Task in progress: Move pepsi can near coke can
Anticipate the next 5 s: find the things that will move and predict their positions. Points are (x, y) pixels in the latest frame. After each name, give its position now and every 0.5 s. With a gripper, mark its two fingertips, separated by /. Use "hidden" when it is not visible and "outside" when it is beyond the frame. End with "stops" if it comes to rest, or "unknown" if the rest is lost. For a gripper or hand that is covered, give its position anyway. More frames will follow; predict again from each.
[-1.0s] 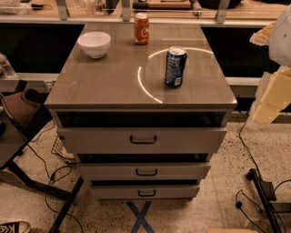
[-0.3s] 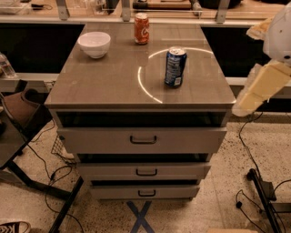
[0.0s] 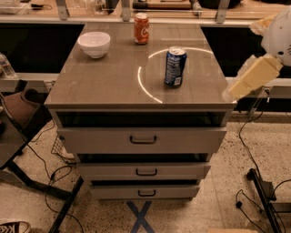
blue pepsi can: (176, 67) (176, 67) (176, 67) (176, 67) (176, 67) (176, 67) (176, 66) (177, 65) (176, 65) (174, 59) (173, 47)
robot gripper: (226, 96)/(251, 26) (212, 82)/(247, 24) (196, 60)/(242, 10) (188, 65)/(233, 23) (179, 70)/(223, 35) (171, 71)/(212, 43) (168, 68)/(195, 49) (168, 65)/(182, 53) (167, 64)/(181, 53) (166, 59)/(180, 47) (165, 46)/(178, 36)

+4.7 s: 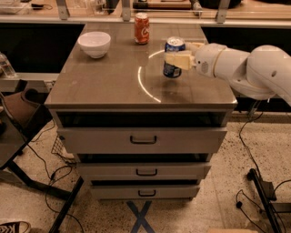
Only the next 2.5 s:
blue pepsi can: (174, 57) (172, 41) (171, 26) (170, 17) (170, 21) (169, 26)
robot gripper: (165, 57)/(180, 46) (164, 40)/(178, 31) (163, 23)/(176, 16) (163, 13)/(174, 8) (162, 18)/(174, 13) (162, 24)/(174, 18)

